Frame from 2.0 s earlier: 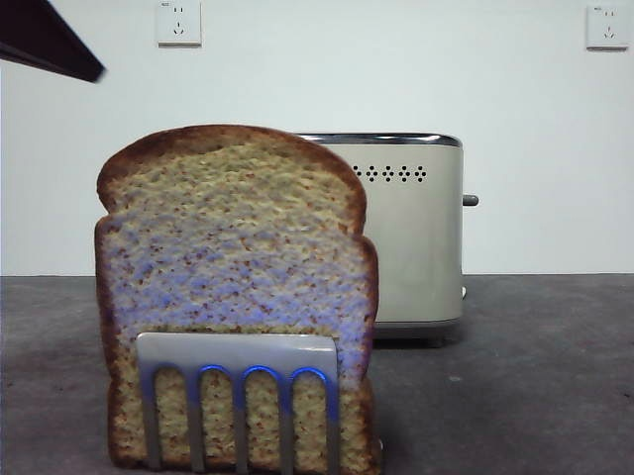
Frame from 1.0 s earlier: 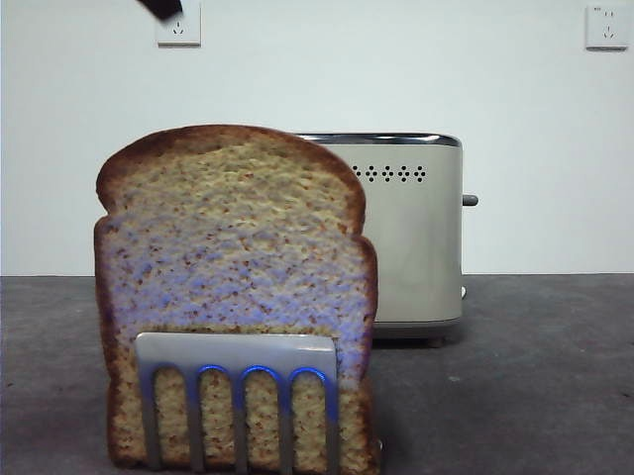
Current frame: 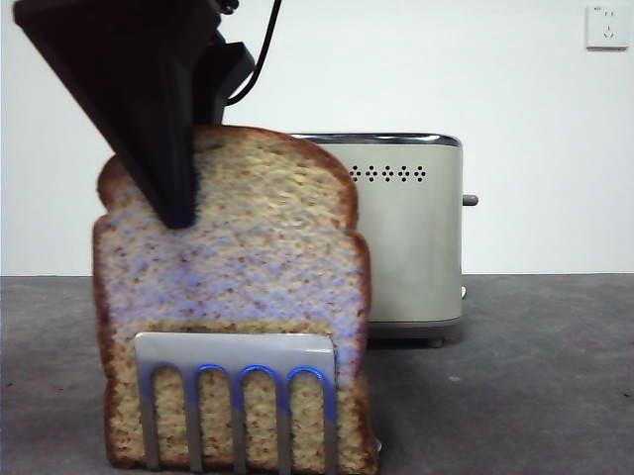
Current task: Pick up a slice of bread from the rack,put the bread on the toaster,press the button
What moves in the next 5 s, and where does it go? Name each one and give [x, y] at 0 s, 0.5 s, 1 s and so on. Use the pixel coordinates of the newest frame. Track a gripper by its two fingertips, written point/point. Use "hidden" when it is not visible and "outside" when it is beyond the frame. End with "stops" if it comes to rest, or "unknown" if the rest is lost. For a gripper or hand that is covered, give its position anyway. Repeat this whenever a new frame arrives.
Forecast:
slice of bread: [233, 300] [281, 180] [315, 4] [305, 2] [319, 18] [317, 51] [313, 97] [322, 145] [325, 166] [317, 157] [317, 157]
left gripper: [179, 224]/[191, 218] [233, 111]/[239, 108] outside outside outside [285, 25]/[288, 23] [288, 68]/[291, 66] [303, 117]/[306, 115] [312, 136]/[311, 133] [326, 124]/[306, 118] outside

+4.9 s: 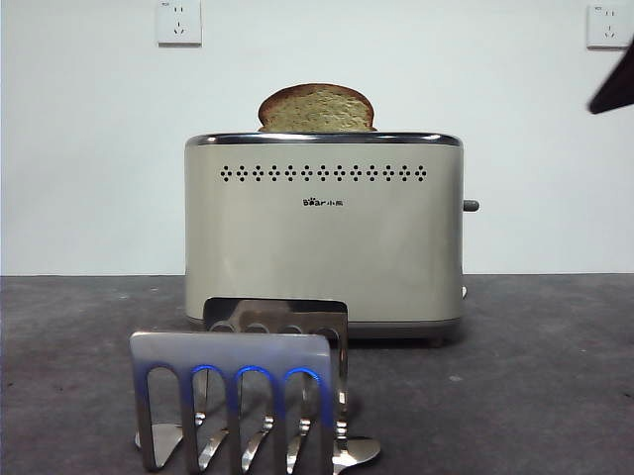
slice of bread: [317, 157] [317, 157] [317, 157] [317, 158] [317, 174] [317, 196] [317, 201] [317, 203] [317, 204] [317, 204] [317, 184]
gray toaster lever: [471, 206] [471, 206] [471, 206] [471, 207] [471, 222] [471, 243] [471, 252] [471, 257] [471, 259] [470, 258] [470, 234]
right gripper: [588, 106]/[591, 112] [506, 122]/[509, 127] [468, 159]/[471, 163] [464, 187]/[467, 191] [463, 209]/[465, 214] [463, 229]/[465, 234] [462, 239]/[464, 243] [462, 244]/[464, 249] [462, 245]/[464, 250] [462, 245]/[464, 250] [465, 221]/[467, 226]

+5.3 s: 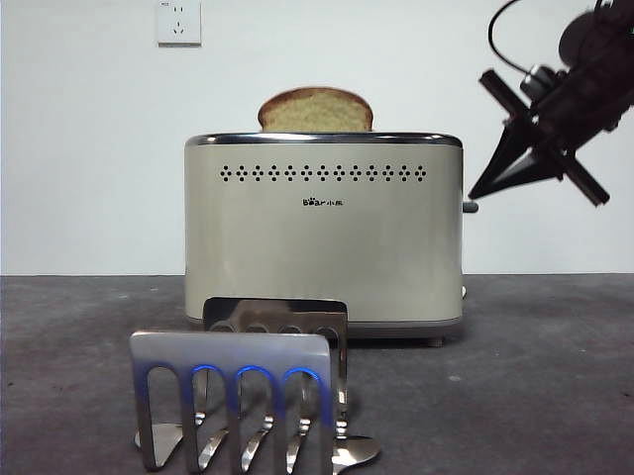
right gripper: [469, 194]/[472, 199] [493, 80]/[496, 84] outside outside outside outside outside outside outside outside outside

